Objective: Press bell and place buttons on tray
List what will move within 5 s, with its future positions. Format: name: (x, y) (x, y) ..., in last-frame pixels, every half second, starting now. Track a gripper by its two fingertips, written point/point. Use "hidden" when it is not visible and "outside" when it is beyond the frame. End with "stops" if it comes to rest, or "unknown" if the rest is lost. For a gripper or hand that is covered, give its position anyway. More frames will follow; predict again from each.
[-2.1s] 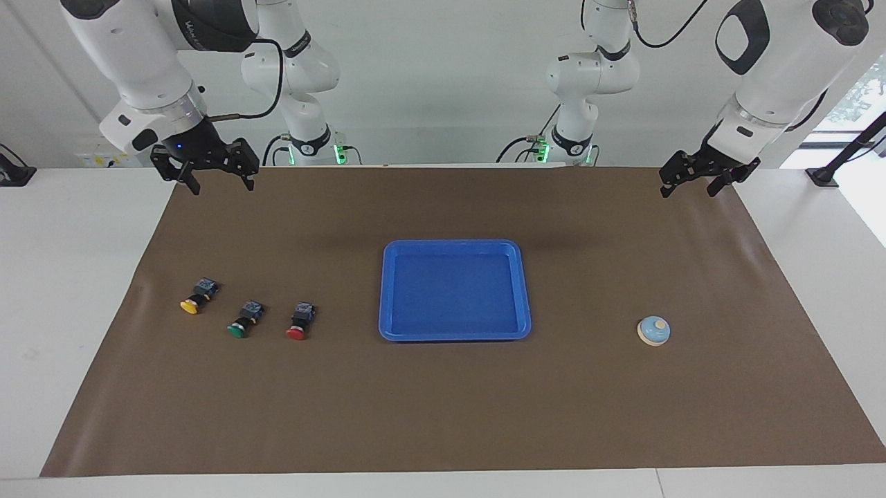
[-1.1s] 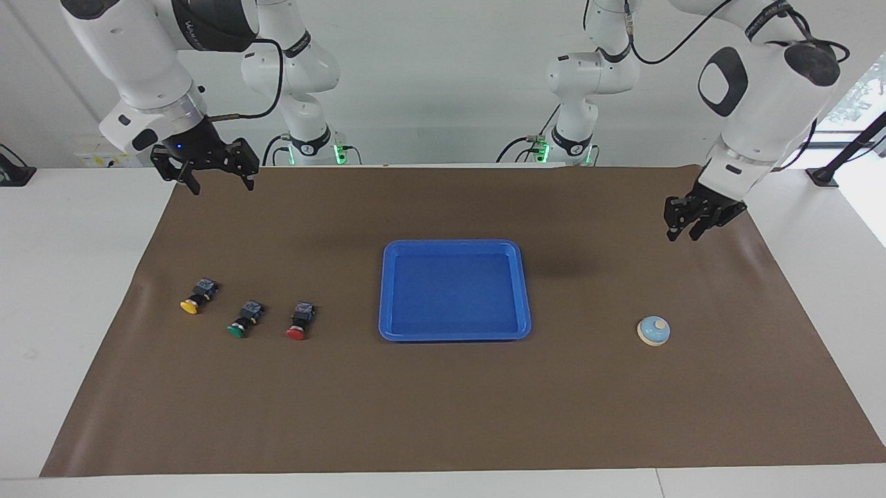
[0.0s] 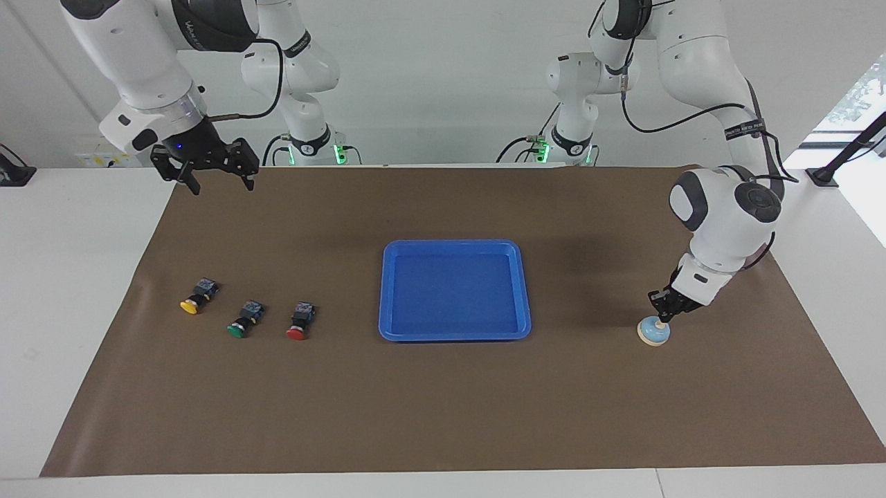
left gripper: (197, 194)/(252, 190) (197, 194)/(252, 190) (197, 194)/(252, 190) (197, 194)/(252, 190) (197, 194)/(252, 190) (196, 193)/(252, 189) (195, 191)/(251, 187) (208, 203)/(261, 200) (255, 252)/(302, 252) (266, 287)/(311, 288) (274, 311)/(316, 312)
right gripper: (662, 321)/(666, 321) (663, 326)/(667, 326) (662, 333)/(666, 333) (669, 320)/(673, 320) (689, 220)/(711, 219) (680, 200)/(714, 199) (664, 187)/(712, 187) stops

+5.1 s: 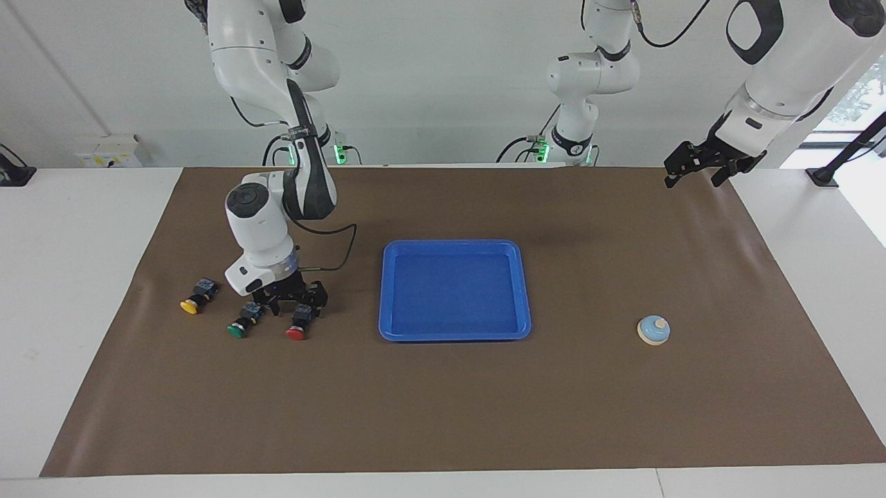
red push button: (300, 321) (296, 321) (297, 319) (344, 294) (397, 275) (413, 280) stops
left gripper: (275, 314)/(317, 315) (287, 317)/(306, 319) (291, 315)/(307, 318) (336, 290)/(353, 292) (389, 272)/(406, 273) (404, 277)/(421, 279) (404, 283)/(421, 284) (386, 278)/(416, 281) (313, 276)/(355, 283) (240, 283)/(281, 293) (225, 301)/(263, 313)

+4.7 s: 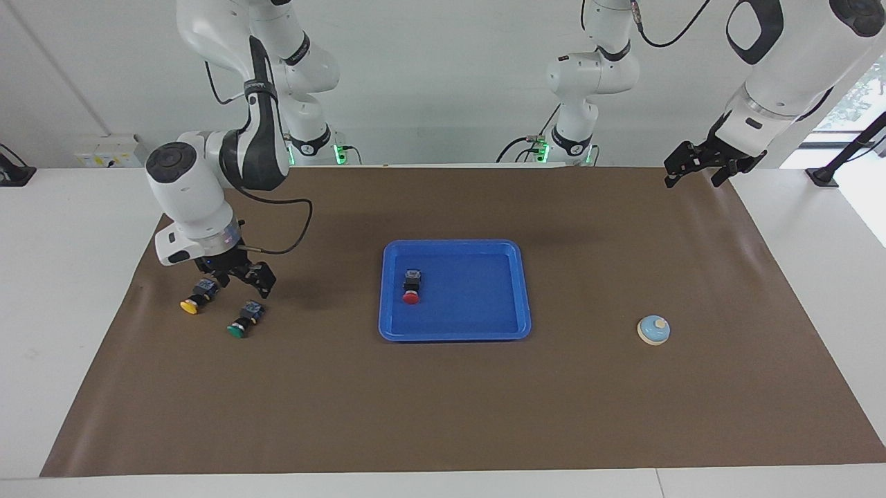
green push button: (245, 320) (245, 320) (243, 319) (255, 315) (298, 302) (405, 269) (449, 270) (450, 285) stops
left gripper: (224, 286)/(264, 297) (227, 313)/(261, 325) (237, 315)/(254, 323) (248, 311)/(265, 318) (292, 298)/(309, 305) (400, 266)/(416, 272) (442, 267)/(459, 272) (442, 282)/(462, 286) (435, 280)/(466, 285) (406, 269)/(450, 280) (294, 279)/(338, 293)

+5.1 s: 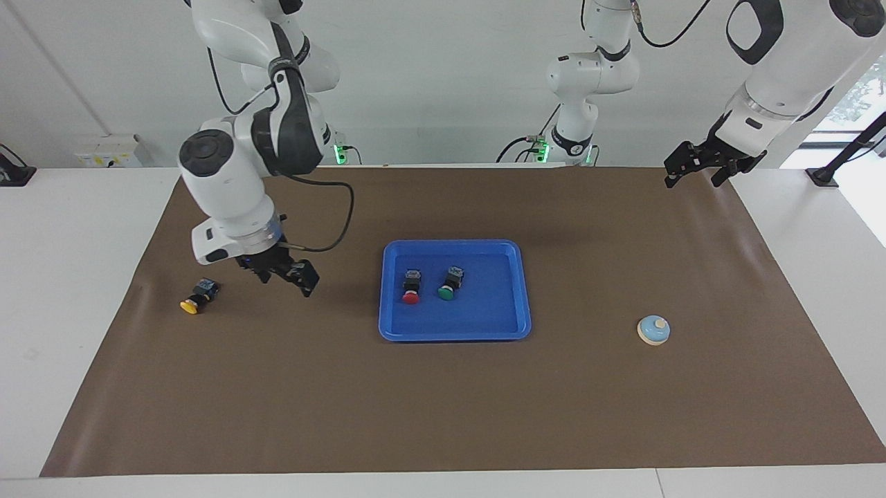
yellow push button: (199, 296) (199, 296) (199, 296) (199, 296) (202, 297) (216, 296) (294, 287) (390, 261) (466, 248) (479, 260) (484, 268)
left gripper: (264, 282)/(307, 296) (203, 286)/(244, 299) (182, 284)/(213, 299) (190, 292)/(217, 305) (195, 293)/(213, 302) (211, 291)/(226, 300) (289, 282)/(305, 290) (383, 255)/(401, 262) (459, 244)/(477, 250) (471, 255)/(489, 260) (476, 264)/(494, 268)

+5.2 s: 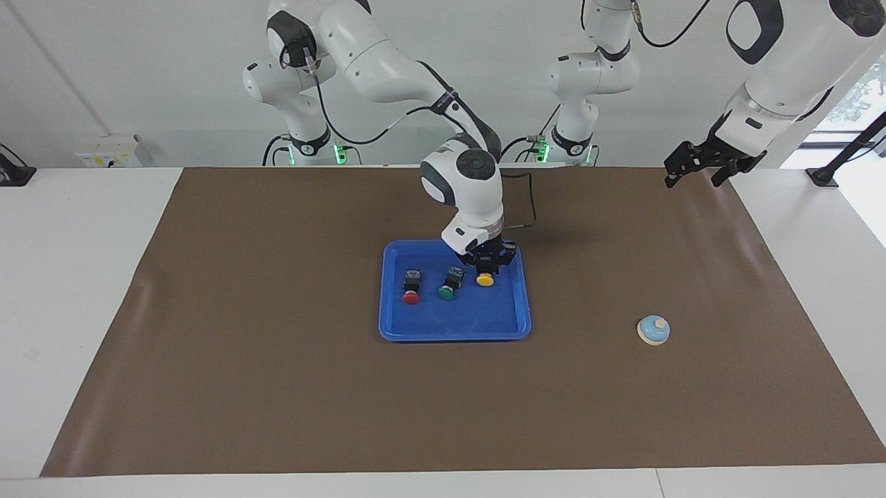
left gripper: (478, 267)/(496, 270) (466, 267)/(494, 271) (446, 265)/(488, 270) (352, 260)/(399, 266) (292, 258)/(342, 259) (237, 204)/(291, 204) (219, 183)/(273, 181) stops
right gripper: (669, 187)/(716, 185) (669, 186)/(716, 185) (669, 185)/(716, 184) (670, 184)/(717, 183) (670, 184)/(717, 183) (670, 184)/(717, 183) (670, 184)/(717, 183) (670, 184)/(717, 183) (665, 184)/(713, 184) (667, 215)/(691, 215) (666, 269)/(672, 269)

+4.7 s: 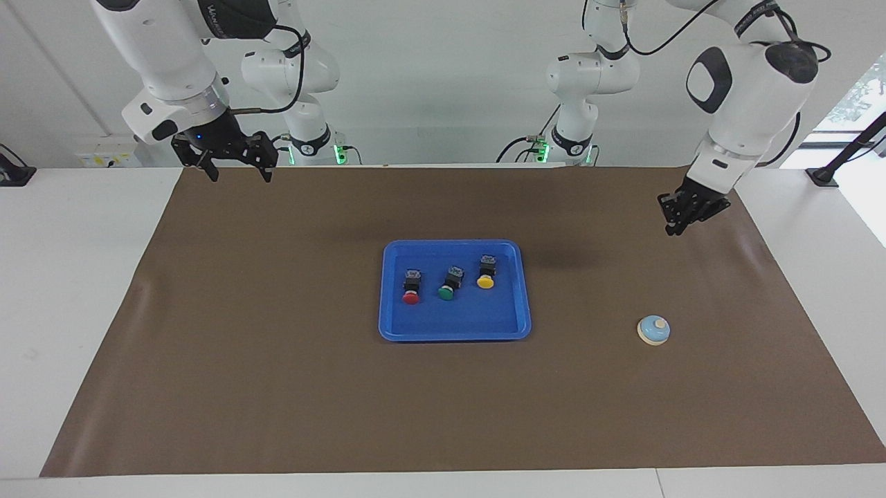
right gripper: (670, 234)/(678, 234) (662, 298)/(667, 298) (656, 321)/(660, 321) (659, 327)/(663, 327) (659, 326)/(663, 326) (671, 280)/(682, 280) (669, 254)/(708, 253) (671, 247)/(719, 244) (671, 229)/(720, 228) (668, 205)/(716, 203) (666, 191)/(714, 190)

